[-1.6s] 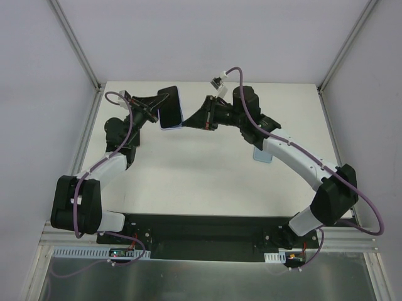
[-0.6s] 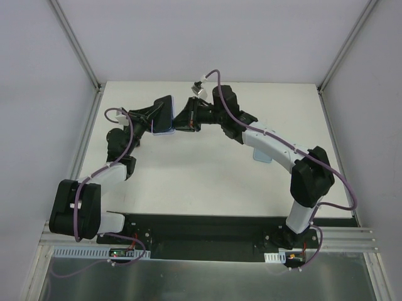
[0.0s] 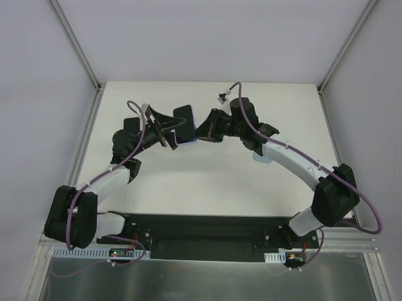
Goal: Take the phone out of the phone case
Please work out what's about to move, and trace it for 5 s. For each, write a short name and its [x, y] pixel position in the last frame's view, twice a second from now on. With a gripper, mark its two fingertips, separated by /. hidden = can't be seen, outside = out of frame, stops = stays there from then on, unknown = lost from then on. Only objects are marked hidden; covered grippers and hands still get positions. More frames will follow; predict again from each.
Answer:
blue phone with black screen: [184, 124] [198, 141] [212, 158] [214, 164] [213, 165] [211, 168] [207, 171] [202, 173] [197, 174] [203, 174] [203, 174]
lavender phone case: [185, 125] [200, 142] [214, 158] [216, 165] [215, 166] [213, 168] [209, 171] [204, 173] [199, 174] [205, 174] [204, 174]
robot's left gripper: [189, 132]/[183, 119] [183, 136]/[192, 127] [196, 167]/[210, 161] [203, 170]/[217, 165] [203, 171]/[216, 166] [202, 172]/[216, 168] [197, 178]/[210, 173] [192, 181]/[204, 174] [185, 179]/[196, 177] [186, 177]/[197, 180] [193, 172]/[203, 176]
robot's right gripper: [192, 134]/[193, 135] [226, 150]/[227, 150] [223, 166]/[224, 165] [218, 169]/[219, 169] [218, 170]/[219, 169] [219, 170]/[220, 170] [214, 176]/[215, 176] [207, 178]/[208, 178] [201, 179]/[202, 179] [207, 179]/[208, 180] [203, 179]/[204, 179]

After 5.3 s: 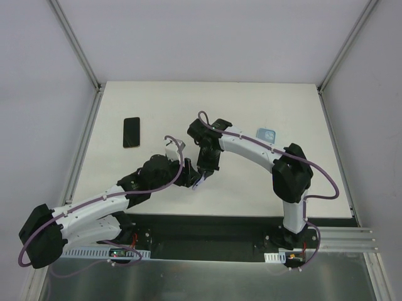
lavender phone case: [203, 174] [203, 174] [203, 174] [203, 173] [203, 171] [202, 170] [201, 169] [202, 169] [204, 169] [206, 169] [209, 169]
robot's left gripper: [189, 170]/[199, 174] [188, 170]/[197, 174] [189, 172]/[198, 177] [190, 175]/[198, 179] [189, 172]/[196, 175] [191, 171]/[196, 173] [190, 170]/[194, 172] [191, 170]/[195, 171] [192, 167]/[195, 168] [198, 170]/[198, 171] [199, 171]/[200, 171]

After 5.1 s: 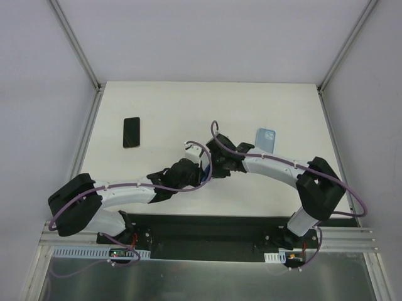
blue phone with black screen: [207, 168] [212, 168] [215, 168] [218, 168] [216, 167] [196, 164] [176, 161] [171, 152] [177, 141] [174, 142] [173, 144]
lavender phone case: [210, 169] [215, 169] [217, 168] [221, 169] [223, 170] [232, 174] [240, 179] [241, 163] [223, 144] [219, 145] [220, 145]
robot's left gripper: [199, 171]/[200, 171] [203, 171]/[203, 171] [206, 171]/[208, 172] [210, 173]/[213, 174] [215, 172]/[216, 172] [211, 171]/[212, 171] [173, 163]/[174, 163] [170, 157]/[171, 157] [171, 142]/[173, 142] [168, 143]/[178, 146] [165, 133]/[183, 136]
robot's right gripper: [211, 177]/[212, 177] [216, 177]/[217, 177] [218, 177]/[219, 177] [219, 179]/[220, 178] [220, 177]/[221, 177] [221, 175]/[222, 175] [246, 184]/[247, 184] [246, 172]/[247, 172] [227, 148]/[227, 148] [216, 148]/[232, 153] [229, 141]/[249, 146]

